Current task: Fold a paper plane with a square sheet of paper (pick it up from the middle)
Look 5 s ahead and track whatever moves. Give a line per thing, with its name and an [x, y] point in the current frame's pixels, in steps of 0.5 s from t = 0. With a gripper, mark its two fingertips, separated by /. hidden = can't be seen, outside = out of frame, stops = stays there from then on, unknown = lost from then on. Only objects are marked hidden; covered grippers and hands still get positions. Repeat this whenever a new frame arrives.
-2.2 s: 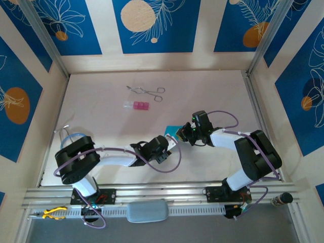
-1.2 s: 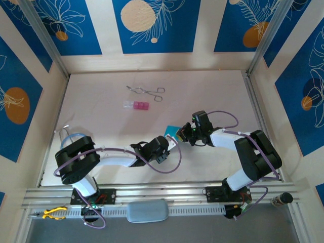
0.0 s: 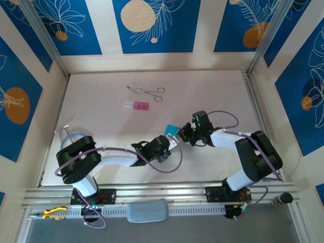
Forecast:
robot's left gripper: [167, 146]/[168, 147] [170, 149]/[170, 150] [173, 149]/[174, 150] [174, 150]/[174, 150] [172, 147]/[173, 147] [171, 147]/[172, 147] [171, 146]/[171, 147] [170, 144]/[173, 150] [168, 145]/[171, 151] stops
robot's right gripper: [177, 135]/[177, 135] [182, 132]/[186, 136] [187, 134]/[191, 138] [186, 136]/[191, 140] [181, 134]/[186, 139] [181, 137]/[183, 139] [181, 138]/[182, 138] stops

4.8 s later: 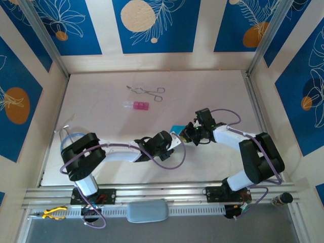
robot's left gripper: [170, 145]/[172, 148] [170, 146]/[171, 147] [171, 148]/[171, 149] [174, 147]/[174, 147] [175, 148]/[175, 148] [176, 144]/[176, 144] [176, 145]/[176, 145] [175, 143]/[175, 143] [173, 141]/[173, 141] [172, 139]/[172, 139] [171, 139]/[171, 139]
robot's right gripper: [180, 137]/[180, 137] [180, 137]/[180, 137] [184, 132]/[187, 136] [192, 135]/[195, 138] [190, 137]/[193, 140] [188, 139]/[190, 141] [187, 140]/[189, 142] [185, 140]/[186, 141] [184, 138]/[185, 139] [181, 135]/[182, 136] [176, 132]/[177, 132]

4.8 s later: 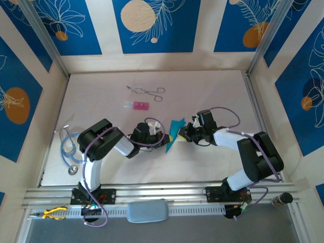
robot's left gripper: [171, 139]/[171, 139] [171, 139]/[171, 139] [171, 139]/[171, 139] [171, 139]/[171, 139] [171, 139]/[171, 139] [169, 140]/[171, 139] [167, 143]/[171, 142] stops
robot's right gripper: [179, 134]/[180, 135] [175, 130]/[176, 131] [174, 130]/[175, 130] stops

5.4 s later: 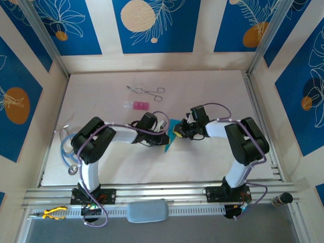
robot's left gripper: [170, 143]/[170, 143] [170, 143]/[170, 143] [169, 142]/[169, 142] [168, 143]/[168, 143] [167, 143]/[167, 143] [166, 143]/[168, 142] [166, 148]/[167, 148] [165, 150]/[167, 150] [164, 151]/[167, 151] [172, 138]/[172, 137] [171, 144]/[172, 143]
robot's right gripper: [174, 131]/[175, 132] [181, 128]/[182, 129] [179, 128]/[180, 129] [175, 129]/[175, 129] [171, 129]/[171, 129] stops

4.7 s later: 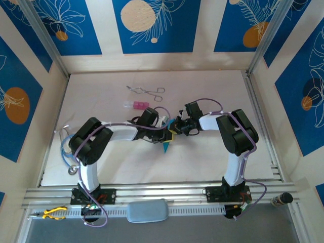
teal folded paper: [168, 132] [168, 133] [167, 133] [167, 133] [167, 133] [167, 134] [166, 137] [166, 139] stops
robot's left gripper: [173, 140]/[173, 140] [170, 146]/[170, 146] [166, 151]/[166, 151] [165, 150]/[165, 150] [171, 139]/[171, 139] [168, 142]/[168, 142] [167, 146]/[168, 146] [166, 149]/[166, 149] stops
robot's right gripper: [170, 130]/[170, 130] [170, 130]/[170, 130] [169, 131]/[169, 131] [169, 131]/[169, 131] [169, 131]/[169, 131] [169, 131]/[169, 131] [170, 132]/[170, 132] [169, 130]/[170, 130] [171, 134]/[171, 134] [175, 127]/[176, 127] [175, 123]/[175, 124]

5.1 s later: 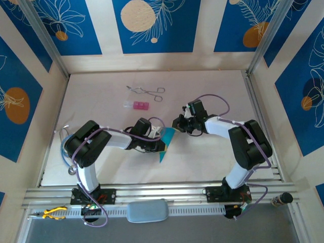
robot's left gripper: [166, 150]/[166, 150] [166, 151]/[166, 151] [166, 151]/[166, 151] [165, 147]/[167, 147] [160, 142]/[161, 142] [159, 141]/[159, 141] [164, 146]/[164, 146] [162, 152]/[162, 152] stops
robot's right gripper: [173, 126]/[173, 126] [172, 134]/[173, 134] [180, 124]/[181, 124] [170, 135]/[171, 136] [167, 140]/[167, 141] [166, 145]/[166, 145] [165, 145]/[166, 145] [165, 143]/[166, 143] [166, 147]/[166, 147] [168, 142]/[168, 142] [169, 139]/[169, 139]

